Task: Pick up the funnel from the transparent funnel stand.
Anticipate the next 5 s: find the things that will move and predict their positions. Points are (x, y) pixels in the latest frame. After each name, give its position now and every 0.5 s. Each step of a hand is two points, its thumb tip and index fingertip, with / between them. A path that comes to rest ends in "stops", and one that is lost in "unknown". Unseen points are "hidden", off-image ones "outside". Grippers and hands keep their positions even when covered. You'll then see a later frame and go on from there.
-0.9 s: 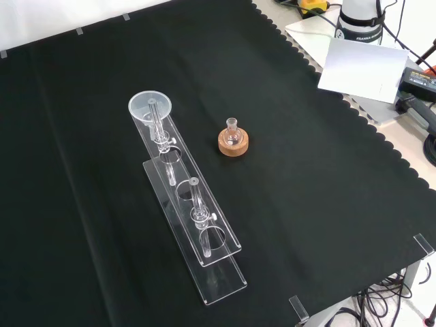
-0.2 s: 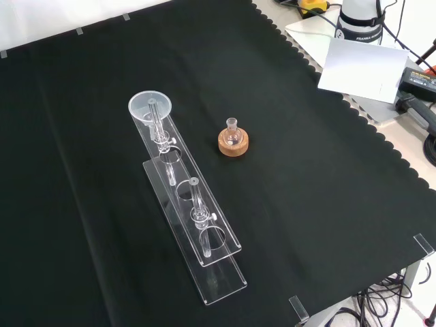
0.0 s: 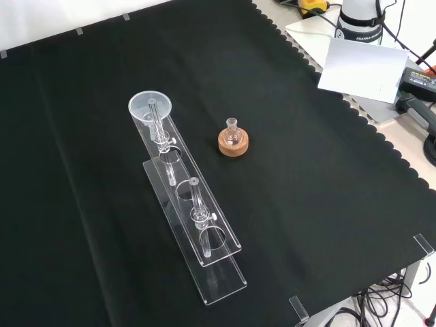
white five-fingered robot hand: outside outside outside outside (193, 54)/(132, 46) (196, 82)/(129, 78) (187, 100)/(121, 102) (189, 106)/(122, 108) (190, 112)/(123, 114) (189, 115)/(123, 117) (186, 116)/(122, 118)

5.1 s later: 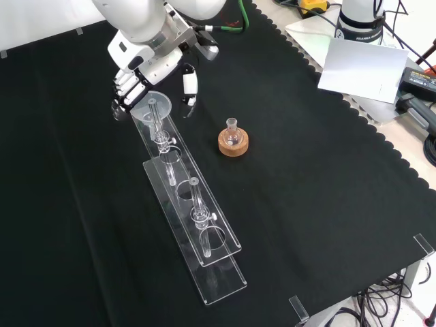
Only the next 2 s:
translucent plastic funnel: (150, 110) (150, 110) (151, 97) (153, 84) (154, 73)
white five-fingered robot hand: (186, 116)/(122, 119) (182, 118)/(124, 121) (181, 107)/(124, 105) (179, 96)/(124, 89) (178, 88)/(123, 76)

